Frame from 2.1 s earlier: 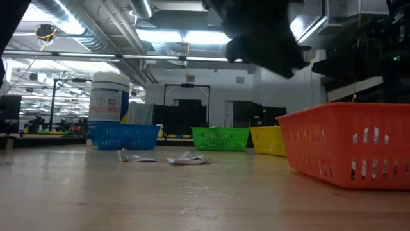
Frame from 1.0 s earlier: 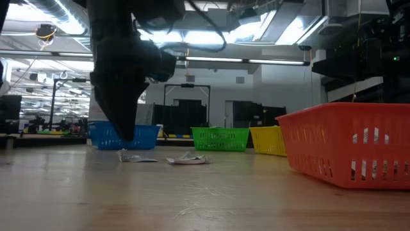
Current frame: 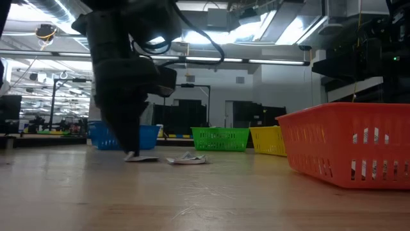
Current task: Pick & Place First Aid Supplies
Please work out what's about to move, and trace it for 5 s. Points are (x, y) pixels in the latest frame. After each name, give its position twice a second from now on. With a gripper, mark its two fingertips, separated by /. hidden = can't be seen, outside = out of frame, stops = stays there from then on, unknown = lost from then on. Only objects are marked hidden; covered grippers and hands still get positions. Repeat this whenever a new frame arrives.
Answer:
flat white sachet: (141, 157) (168, 135) (202, 102) (287, 40) (378, 30) hidden hidden hidden hidden hidden hidden
flat white sachet: (186, 160) (186, 160) (186, 160) (186, 160) (186, 160) (186, 160) (187, 160) (187, 160) (187, 162) (186, 165) (229, 112)
robot's left gripper: (134, 162)/(134, 162) (165, 126)/(165, 126) (194, 89)/(194, 89) (270, 23)/(270, 23) (360, 25)/(360, 25) (342, 60)/(348, 51) (233, 88)/(231, 80) (202, 139)/(204, 138) (183, 166)/(185, 168) (175, 172)/(175, 173) (218, 113)/(218, 113)

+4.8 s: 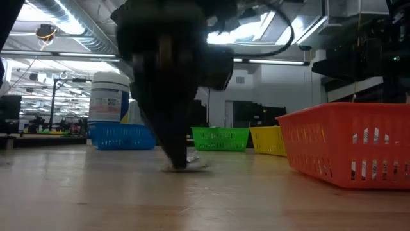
flat white sachet: (185, 167) (274, 69) (329, 49) (373, 62) hidden hidden hidden hidden hidden hidden hidden
small crumpled white packet: (190, 157) (190, 157) (190, 157) (190, 157) (190, 157) (190, 157) (189, 157) (188, 157) (184, 160) (209, 127) hidden
robot's left gripper: (180, 167)/(180, 167) (288, 35)/(288, 35) (330, 44)/(330, 44) (371, 60)/(371, 59) (328, 95)/(332, 89) (232, 96)/(229, 94) (193, 145)/(186, 147) (193, 157)/(184, 159) (191, 159)/(187, 158) (199, 124)/(199, 124) (266, 39)/(266, 39)

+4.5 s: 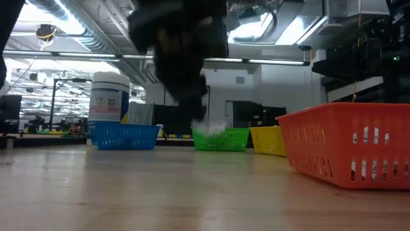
robot's left gripper: (199, 124)/(199, 124) (266, 39)/(266, 39) (372, 25)/(372, 25) (383, 51)/(383, 51) (347, 86)/(364, 74) (223, 87)/(227, 80) (145, 94)/(139, 90) (118, 83)/(111, 81) (110, 68)/(103, 66) (109, 64)/(104, 54) (109, 66)/(104, 54)

